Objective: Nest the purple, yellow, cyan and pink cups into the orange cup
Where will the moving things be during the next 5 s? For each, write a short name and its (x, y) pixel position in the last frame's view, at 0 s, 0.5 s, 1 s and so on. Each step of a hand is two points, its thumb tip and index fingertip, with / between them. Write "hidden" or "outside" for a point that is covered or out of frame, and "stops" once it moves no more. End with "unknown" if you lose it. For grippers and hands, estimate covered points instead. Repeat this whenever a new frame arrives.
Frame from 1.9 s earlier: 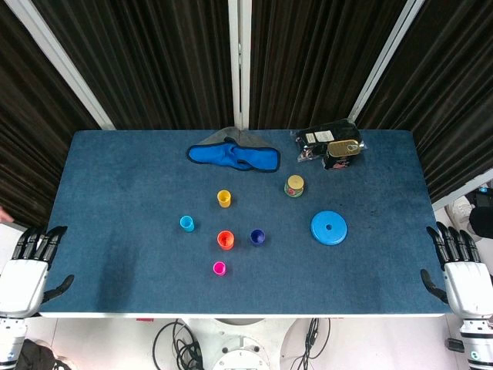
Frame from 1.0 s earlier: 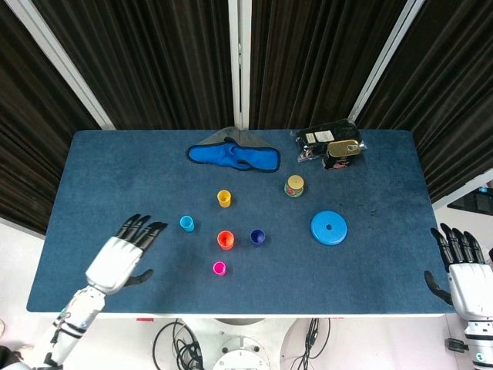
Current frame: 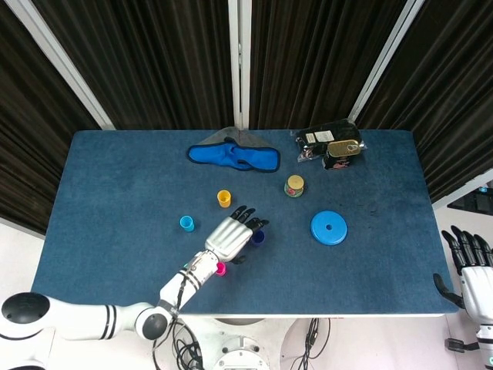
purple cup: (257, 237) (257, 237) (257, 238) (257, 238) (257, 234) (227, 231) (223, 235) (224, 238) stops
left robot hand: (246, 257)/(268, 222) (249, 252)/(267, 221) (251, 249)/(264, 225) (252, 247)/(262, 227) (253, 243)/(262, 223) (225, 241)/(231, 220) (221, 245)/(226, 224) (220, 245)/(232, 216) (222, 224)/(233, 190) (217, 208)/(223, 178) (219, 209)/(227, 186)

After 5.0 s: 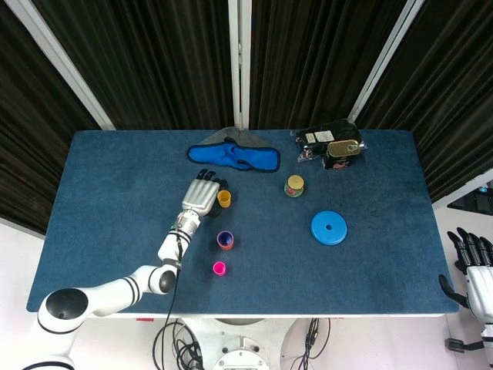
yellow cup: (224, 199) (225, 199) (236, 212) (221, 233) (216, 238) (218, 237) (223, 241) stops
left robot hand: (220, 209)/(227, 187) (223, 207)/(229, 188) (236, 220)/(240, 200) (222, 242)/(225, 222) (217, 247)/(220, 228) (218, 246)/(222, 228) (220, 249)/(227, 220) (206, 232)/(213, 203) (184, 229)/(189, 203) (184, 233)/(190, 208) (186, 232)/(190, 213)
right robot hand: (441, 275)/(448, 232) (444, 274)/(451, 231) (440, 274)/(447, 231) (434, 275)/(439, 232) stops

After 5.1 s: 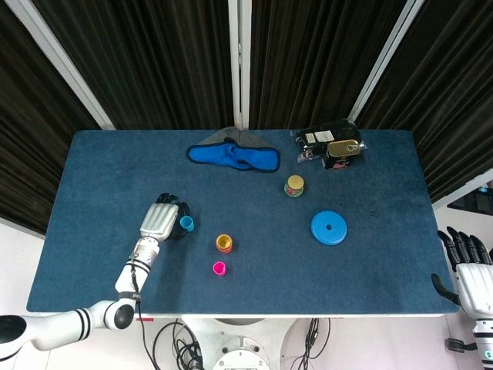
cyan cup: (187, 224) (188, 223) (205, 228) (219, 238) (222, 240) stops
left robot hand: (186, 232)/(190, 214) (188, 231)/(190, 214) (204, 236)/(208, 218) (218, 247)/(222, 228) (220, 249)/(225, 230) (214, 256)/(221, 233) (203, 269)/(213, 239) (203, 286)/(211, 261) (207, 284)/(216, 261) (210, 283)/(219, 261) (214, 281)/(222, 261)
right robot hand: (434, 274)/(438, 231) (433, 274)/(438, 231) (430, 274)/(434, 232) (430, 276)/(434, 233) (432, 276)/(436, 233) (431, 275)/(435, 233) (428, 274)/(431, 232) (429, 279)/(432, 236) (431, 284)/(434, 240) (435, 283)/(440, 240) (437, 282)/(443, 238)

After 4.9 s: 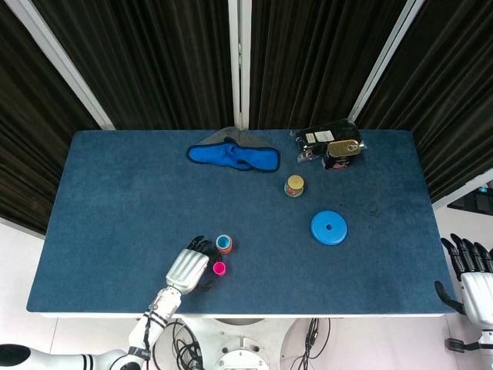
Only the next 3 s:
pink cup: (220, 268) (220, 268) (218, 270) (214, 263) (217, 249) (220, 241) (222, 241)
left robot hand: (213, 281)/(221, 261) (216, 278)/(223, 261) (216, 278)/(221, 261) (212, 271)/(216, 254) (215, 258)/(219, 240) (218, 250)/(222, 231) (215, 248)/(219, 213)

